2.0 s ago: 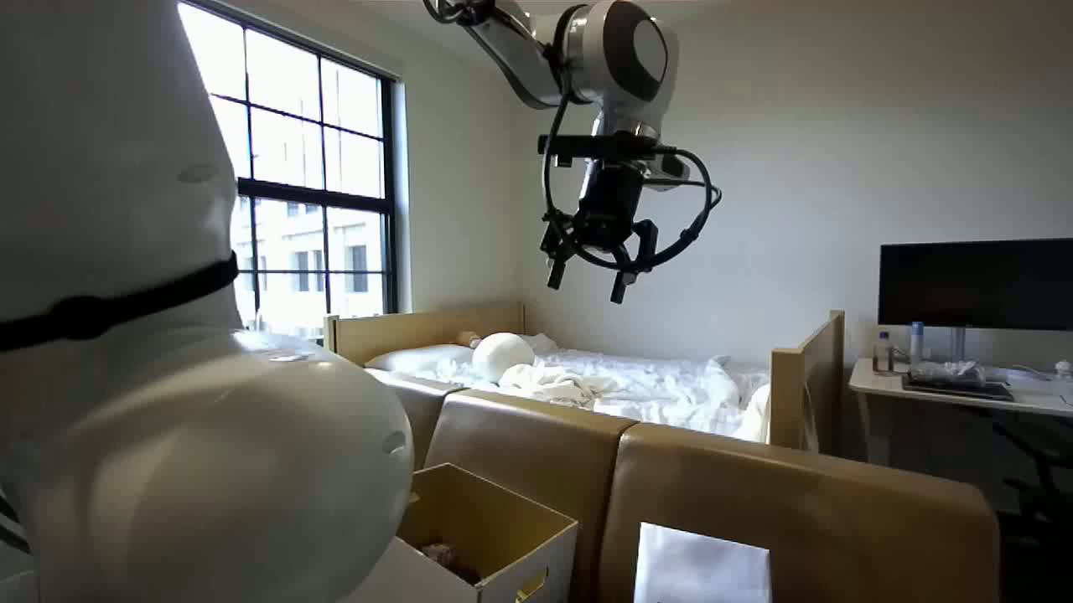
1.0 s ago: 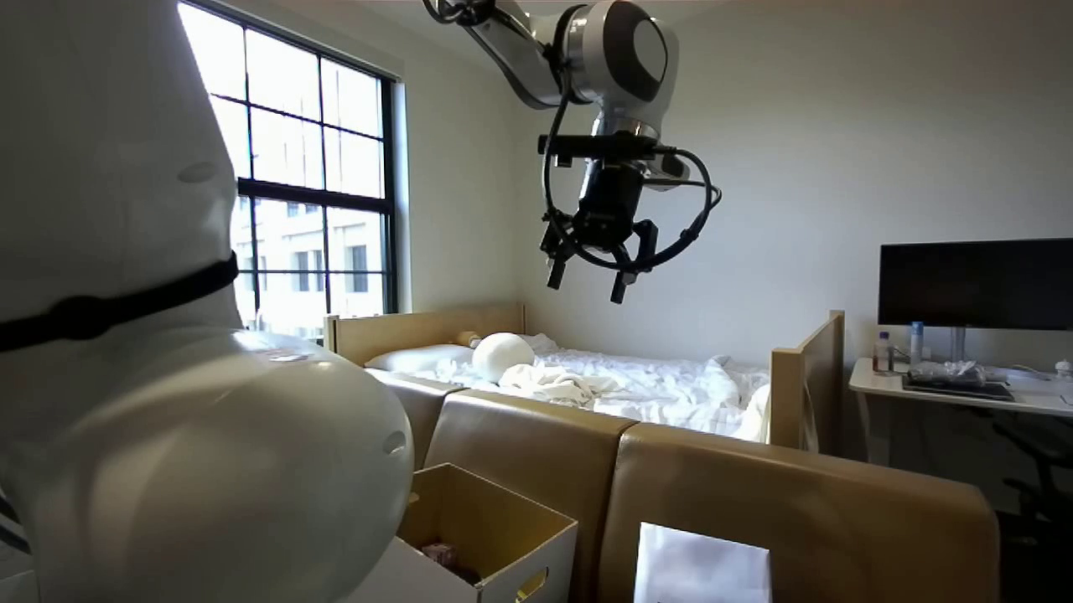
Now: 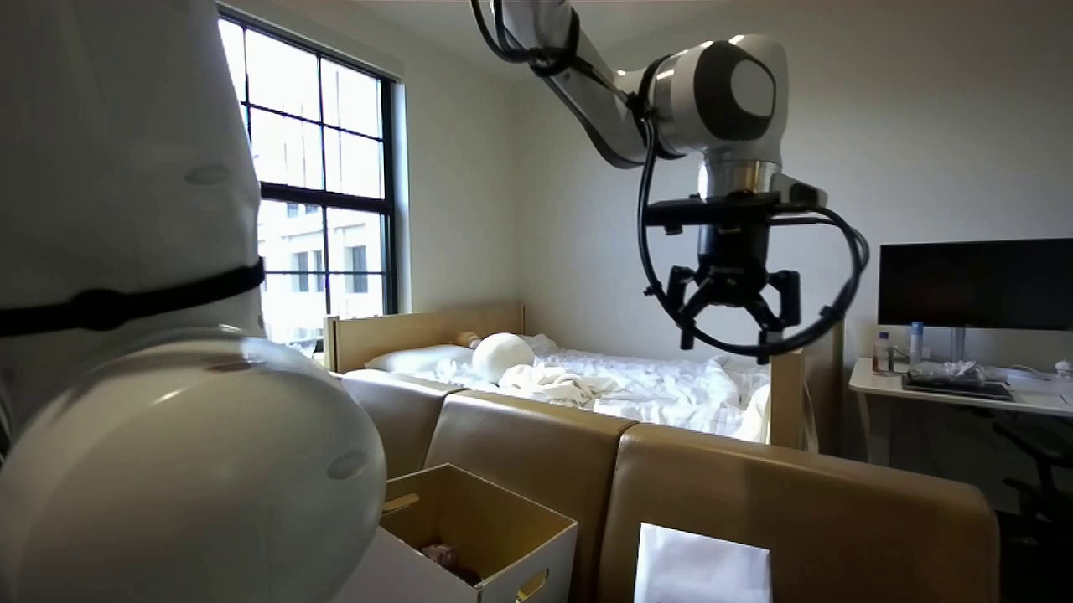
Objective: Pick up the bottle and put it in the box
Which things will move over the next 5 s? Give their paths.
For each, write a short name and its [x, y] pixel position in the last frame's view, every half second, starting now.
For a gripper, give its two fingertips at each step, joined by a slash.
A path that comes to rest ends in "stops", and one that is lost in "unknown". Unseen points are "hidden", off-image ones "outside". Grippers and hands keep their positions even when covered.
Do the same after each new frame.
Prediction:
gripper: [763, 365]/[693, 352] [880, 427]/[795, 409] [895, 449]/[811, 427] outside/[1003, 490] outside outside outside outside outside outside outside

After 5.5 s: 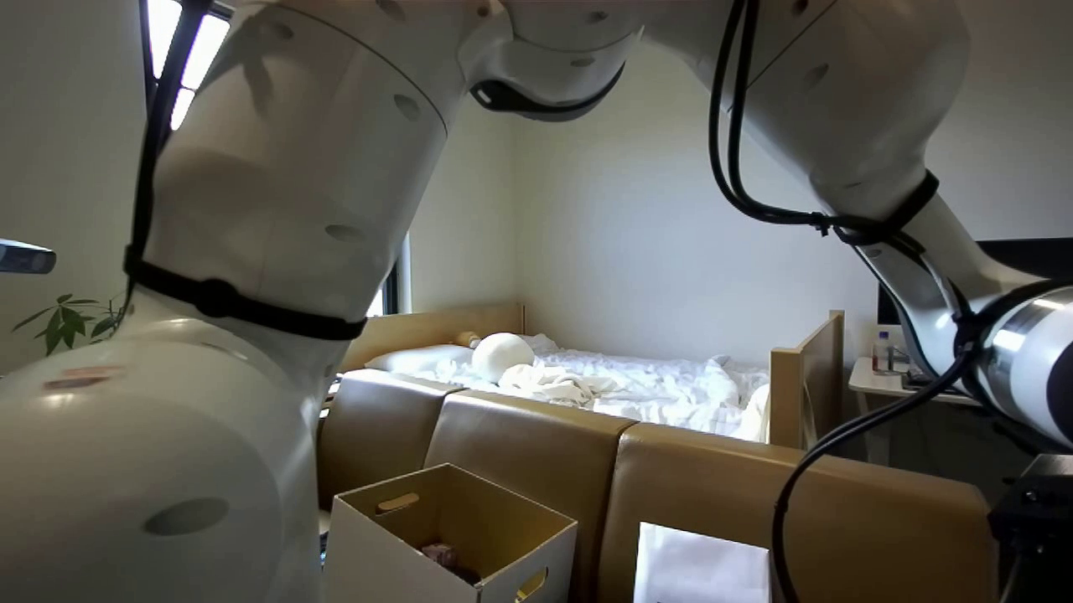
clear water bottle with blue label: hidden hidden hidden hidden [957, 534] [728, 414] [635, 420] [597, 443] [567, 468] [539, 491] [545, 498]
gripper: outside outside outside outside [980, 447]/[966, 433] [733, 366]/[725, 358] [642, 386]/[632, 378] [636, 393]/[626, 385] [572, 410]/[561, 402] [554, 463]/[542, 457] [564, 463]/[553, 458]

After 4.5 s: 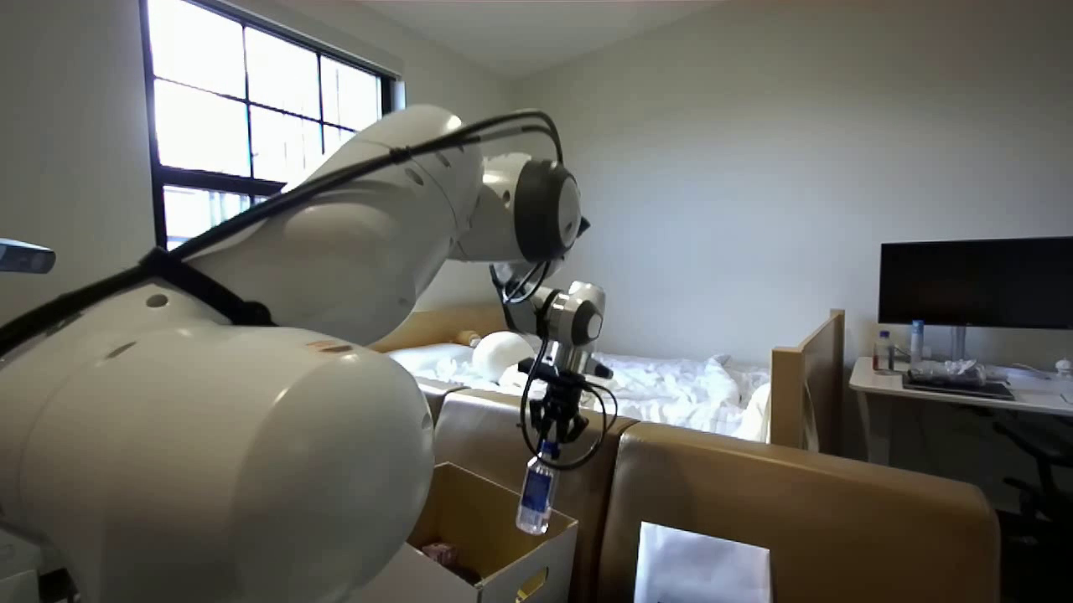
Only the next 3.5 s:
clear water bottle with blue label: [538, 491] [546, 498] [540, 502] [551, 527] [541, 564] [538, 575] stops
gripper: [554, 458]/[541, 453] [565, 465]/[554, 460] [557, 471]/[548, 466] [572, 493]/[563, 487] [588, 491]/[573, 482] [609, 462]/[589, 450] [587, 415]/[559, 406] [602, 374]/[560, 373]

